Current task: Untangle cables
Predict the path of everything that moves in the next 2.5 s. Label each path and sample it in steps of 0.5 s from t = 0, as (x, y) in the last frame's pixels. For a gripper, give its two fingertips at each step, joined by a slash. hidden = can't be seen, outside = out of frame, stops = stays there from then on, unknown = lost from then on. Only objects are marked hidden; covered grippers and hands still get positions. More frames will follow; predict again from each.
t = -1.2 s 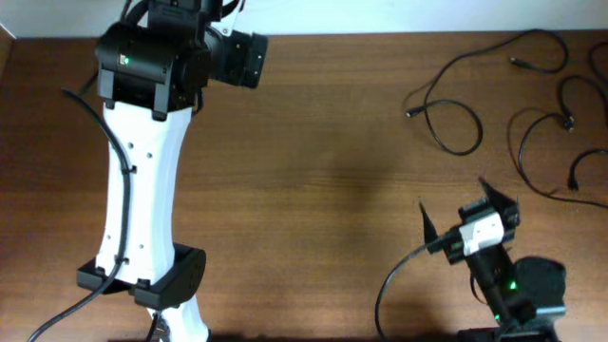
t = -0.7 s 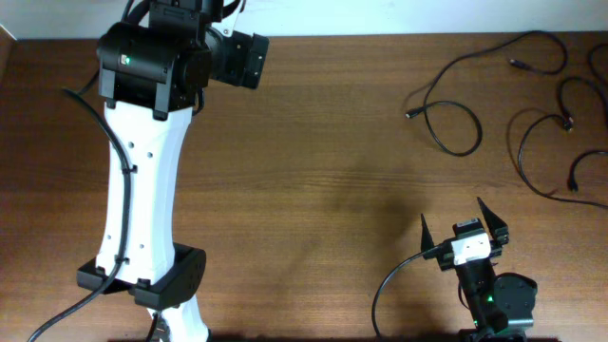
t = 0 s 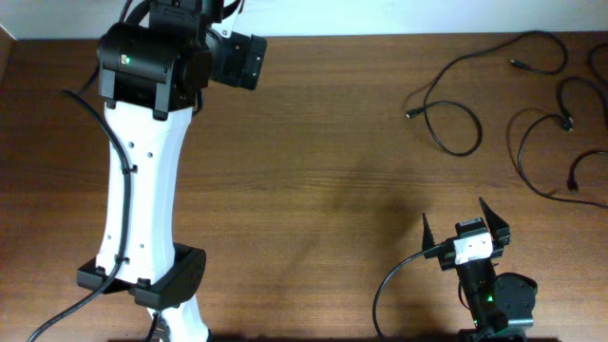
robot's left gripper: (187, 36)/(249, 54) (167, 71)/(233, 84) (166, 168)/(223, 174) (177, 202)/(228, 207) stops

